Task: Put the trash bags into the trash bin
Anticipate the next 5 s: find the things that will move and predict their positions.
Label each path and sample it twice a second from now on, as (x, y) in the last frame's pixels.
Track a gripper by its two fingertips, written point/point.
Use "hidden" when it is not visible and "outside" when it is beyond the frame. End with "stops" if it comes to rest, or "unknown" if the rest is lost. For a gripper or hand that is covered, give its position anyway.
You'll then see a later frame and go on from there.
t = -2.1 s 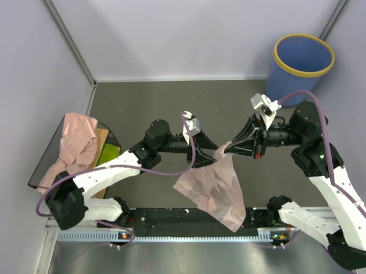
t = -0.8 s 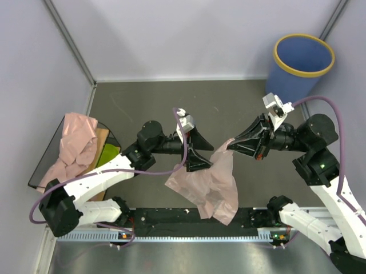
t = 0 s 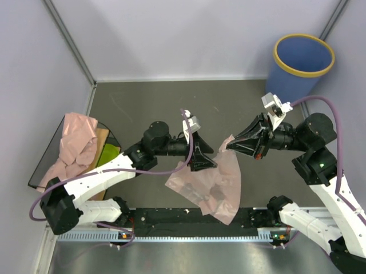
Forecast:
pink plastic trash bag: (210, 182) (215, 178) (214, 165) (208, 165) (206, 167) (208, 169) (209, 173) (210, 175) (210, 177) (207, 177) (214, 158)
robot's left gripper: (214, 152)/(217, 165) (207, 159)/(207, 160) (201, 156)/(201, 156) (196, 155)/(196, 155) (205, 149)/(205, 149) (208, 150)/(208, 150) (210, 156)/(210, 156) (212, 158)/(212, 158) (213, 157)/(213, 157) (203, 138)/(199, 139) (163, 94)/(178, 108)
robot's right gripper: (223, 145)/(223, 145) (224, 144)/(224, 144) (235, 127)/(235, 127) (256, 108)/(256, 108) (234, 139)/(234, 139) (223, 157)/(223, 150) (222, 167)/(221, 153) (216, 169)/(215, 158) (214, 169)/(213, 160) (213, 159)/(213, 159) (233, 125)/(233, 125)

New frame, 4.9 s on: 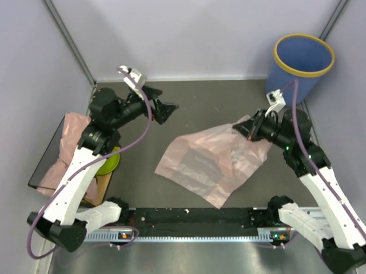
pink plastic trash bag: (213, 160) (220, 143) (213, 140) (217, 139) (218, 143) (222, 147) (217, 150) (215, 151) (217, 148) (223, 141) (224, 139)
robot's left gripper: (163, 92)/(179, 105) (197, 123)/(212, 141) (206, 110)/(225, 126) (194, 109)/(199, 115) (198, 125)/(198, 125) (207, 141)/(207, 141) (206, 155)/(206, 155) (205, 159)/(205, 159) (191, 128)/(194, 148) (188, 121)/(202, 141) (197, 119)/(212, 136)
robot's right gripper: (233, 126)/(233, 126) (227, 120)/(227, 120) (225, 122)/(225, 122) (231, 123)/(231, 123) (227, 128)/(230, 128) (221, 141)/(227, 122) (207, 150)/(210, 131) (205, 149)/(205, 149) (217, 131)/(217, 131) (223, 116)/(223, 116) (220, 110)/(220, 110)

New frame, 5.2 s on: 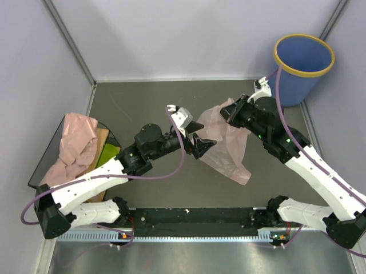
pink plastic trash bag: (224, 140) (220, 143) (216, 143) (212, 143) (208, 145) (208, 146) (204, 149) (204, 151) (206, 154) (208, 154) (209, 148)
robot's left gripper: (204, 126)/(216, 141) (218, 131)/(223, 138) (216, 128)/(216, 128) (175, 113)/(175, 113) (166, 116)/(166, 116) (166, 117)/(166, 117) (168, 119)/(168, 119) (173, 119)/(173, 119) (207, 138)/(207, 138) (216, 130)/(216, 130) (210, 122)/(210, 122)
robot's right gripper: (219, 109)/(219, 109) (217, 111)/(217, 111) (215, 111)/(216, 112) (233, 113)/(234, 113) (235, 124)/(238, 125) (242, 123)/(245, 125) (237, 130)/(239, 133) (224, 140)/(224, 140) (212, 128)/(212, 128) (212, 135)/(213, 135) (207, 138)/(207, 138)

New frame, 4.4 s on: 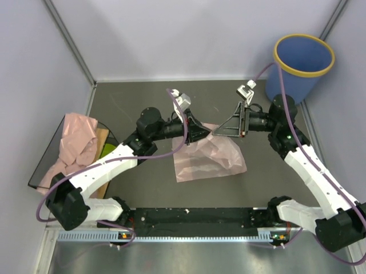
pink plastic trash bag: (208, 155) (209, 150) (208, 120) (203, 85) (195, 101) (200, 54) (189, 116) (207, 91) (204, 105) (198, 100) (200, 80)
robot's left gripper: (215, 133)/(215, 133) (216, 125)/(216, 125) (175, 109)/(175, 109) (175, 75)/(175, 75) (180, 154)/(180, 154) (151, 47)/(151, 47) (160, 183)/(160, 183) (160, 43)/(160, 43) (175, 163)/(175, 163) (149, 70)/(149, 70) (176, 114)/(176, 114)
robot's right gripper: (212, 132)/(212, 133) (205, 142)/(205, 142) (251, 82)/(251, 82) (238, 82)/(238, 82) (220, 136)/(220, 136) (261, 42)/(261, 42) (232, 164)/(232, 164) (258, 20)/(258, 20) (223, 149)/(223, 149) (241, 66)/(241, 66) (219, 99)/(219, 99)

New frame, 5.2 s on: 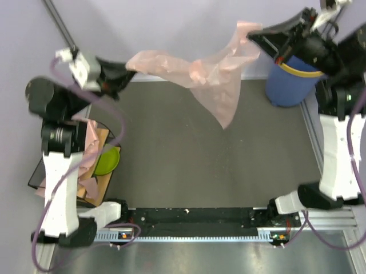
pink plastic trash bag: (206, 71) (174, 84) (167, 73) (185, 97) (179, 112) (172, 126) (171, 131) (172, 132) (172, 131) (162, 129) (156, 129)
blue trash bin with yellow rim: (299, 70) (299, 70) (299, 70) (299, 70) (299, 70) (299, 70) (283, 77) (254, 89) (241, 130) (230, 137) (227, 140)
robot's left gripper: (143, 62)/(143, 62) (164, 128)/(164, 128) (150, 95)/(150, 95) (153, 94)/(153, 94) (152, 85)/(152, 85) (154, 93)/(154, 93) (153, 96)/(153, 96) (150, 95)/(150, 95) (146, 93)/(146, 93) (121, 83)/(121, 83) (123, 84)/(123, 84)
robot's right gripper: (244, 36)/(244, 36) (205, 105)/(205, 105) (226, 102)/(226, 102) (221, 95)/(232, 87) (275, 76)/(296, 64) (281, 76)/(297, 61) (280, 85)/(280, 85) (247, 107)/(248, 106) (231, 148)/(231, 148) (221, 156)/(222, 150) (224, 158)/(224, 149)

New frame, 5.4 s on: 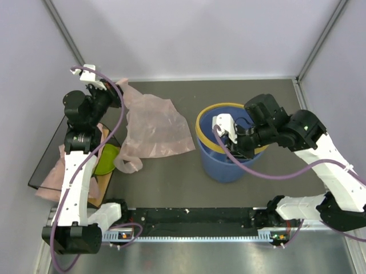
pink plastic trash bag: (153, 129) (154, 129) (156, 130) (158, 131) (161, 136) (157, 135) stops
blue trash bin with yellow rim: (229, 141) (231, 135) (234, 132) (230, 132) (229, 132) (226, 132) (223, 132) (223, 132) (224, 133) stops
robot's left gripper: (125, 84)/(125, 84) (126, 84)/(126, 84) (134, 87)/(134, 87) (142, 96)/(142, 96) (129, 116)/(141, 118) (163, 72)/(177, 83) (211, 85)/(219, 94) (217, 97)/(217, 97) (214, 100)/(214, 100) (210, 102)/(210, 102) (207, 94)/(210, 99)
robot's right gripper: (226, 156)/(226, 155) (227, 143)/(227, 142) (227, 145)/(227, 144) (224, 144)/(224, 143) (224, 146)/(224, 145) (223, 146)/(223, 145) (221, 146)/(221, 145) (221, 145)/(221, 144) (222, 146)/(222, 145) (222, 147)/(222, 146) (225, 149)/(225, 148)

